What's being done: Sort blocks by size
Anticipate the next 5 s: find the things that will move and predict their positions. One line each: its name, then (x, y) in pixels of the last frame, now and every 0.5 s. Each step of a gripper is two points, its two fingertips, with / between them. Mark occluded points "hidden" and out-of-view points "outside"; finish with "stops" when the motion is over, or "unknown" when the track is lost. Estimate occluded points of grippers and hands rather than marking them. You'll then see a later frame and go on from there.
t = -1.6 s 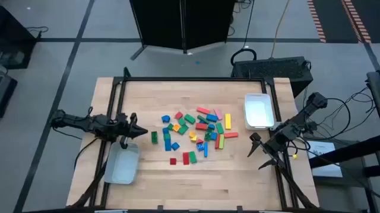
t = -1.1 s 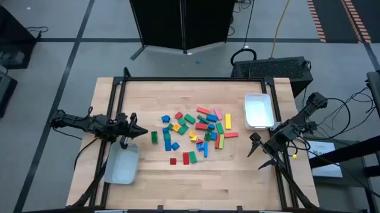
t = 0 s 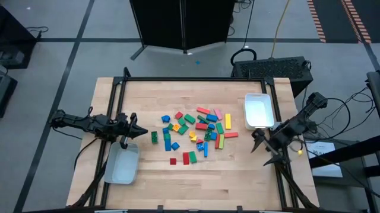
robot's left gripper: (148, 133)/(148, 133) (144, 116)/(144, 116) (137, 107)/(137, 107) (133, 106)/(133, 106) (155, 126)/(155, 127) (164, 124)/(166, 128) (152, 130)/(156, 132) (152, 130)/(157, 131) (154, 133)/(158, 135) (159, 136)/(166, 139) (150, 134)/(161, 136)
robot's right gripper: (265, 164)/(254, 152) (286, 131)/(275, 117) (285, 132)/(276, 116) (288, 124)/(280, 109) (268, 114)/(262, 104) (266, 116)/(261, 106) (266, 116)/(261, 106) (266, 116)/(261, 106) (264, 115)/(260, 105) stops

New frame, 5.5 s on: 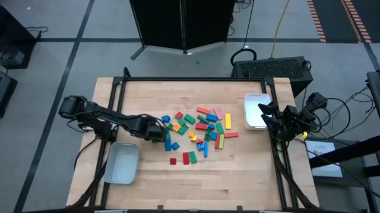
green studded brick: (154, 137) hidden hidden hidden hidden (118, 174) stops
blue cube: (175, 146) (175, 146) (175, 146) (175, 146) (175, 146) (175, 146) (175, 146) hidden hidden hidden (185, 153)
long red wedge block: (186, 158) (186, 158) (186, 158) (186, 158) (186, 158) (186, 158) (186, 158) (186, 158) (186, 158) (187, 161) (189, 166)
robot's left gripper: (148, 135)/(159, 137) (151, 136)/(155, 137) (157, 134)/(161, 136) (127, 156)/(130, 159) (117, 158)/(124, 165) (133, 143)/(143, 148) (152, 130)/(163, 132) (160, 138)/(170, 140) (163, 141)/(173, 142) (165, 142)/(171, 142) (166, 143)/(171, 144)

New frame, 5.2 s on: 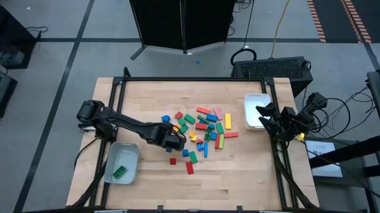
blue wedge block: (169, 147) hidden hidden hidden (131, 158) stops
small red wedge block: (173, 161) (173, 161) (173, 161) hidden hidden hidden hidden hidden hidden hidden (129, 173)
robot's left gripper: (168, 142)/(173, 143) (126, 157)/(131, 159) (113, 160)/(124, 161) (151, 154)/(161, 156) (169, 159)/(179, 160) (169, 160)/(175, 161) (160, 157)/(164, 158) (115, 170)/(120, 171) (110, 167)/(125, 170) (168, 151)/(177, 159) (190, 161)/(185, 174)

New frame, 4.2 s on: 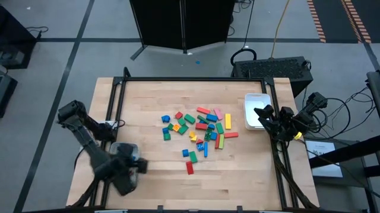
robot's left gripper: (132, 159)/(146, 161) (185, 156)/(187, 169) (192, 162)/(185, 173) (194, 163)/(186, 171) (194, 164)/(186, 171) (191, 165)/(189, 168) (186, 158)/(186, 158) (186, 158)/(187, 161) (179, 153)/(181, 162) (180, 149)/(181, 158) (181, 154)/(183, 163)
robot's right gripper: (258, 119)/(254, 110) (258, 119)/(254, 110) (256, 121)/(253, 112) (255, 123)/(251, 114) (254, 123)/(251, 114) (254, 123)/(251, 114) (254, 123)/(250, 114) (254, 124)/(250, 115) stops

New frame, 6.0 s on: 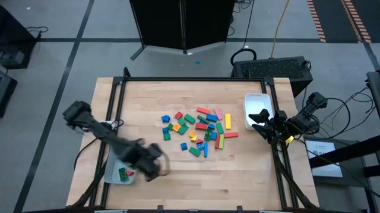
green cube: (167, 137) (167, 137) (167, 137) (167, 137) hidden hidden hidden hidden hidden (129, 157) (127, 160)
robot's left gripper: (149, 160)/(150, 162) (120, 167)/(122, 169) (119, 157)/(127, 164) (159, 131)/(165, 140) (164, 130)/(167, 139) (166, 132)/(167, 141) (167, 136)/(168, 142) (167, 141)/(168, 145) (135, 155)/(137, 159) (122, 155)/(126, 162) (138, 143)/(146, 151)

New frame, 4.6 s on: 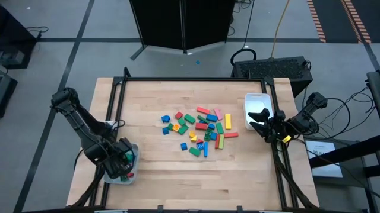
green cube: (129, 157) (127, 160) (124, 163) (123, 164) (123, 164) (123, 164) (123, 164) (123, 164) (123, 164) hidden hidden
robot's left gripper: (121, 153)/(127, 162) (143, 135)/(151, 143) (155, 128)/(166, 128) (161, 130)/(171, 129) (160, 133)/(171, 131) (160, 132)/(170, 129) (163, 132)/(169, 130) (166, 135)/(170, 134) (165, 147)/(169, 148) (125, 156)/(129, 159) (115, 158)/(124, 164)

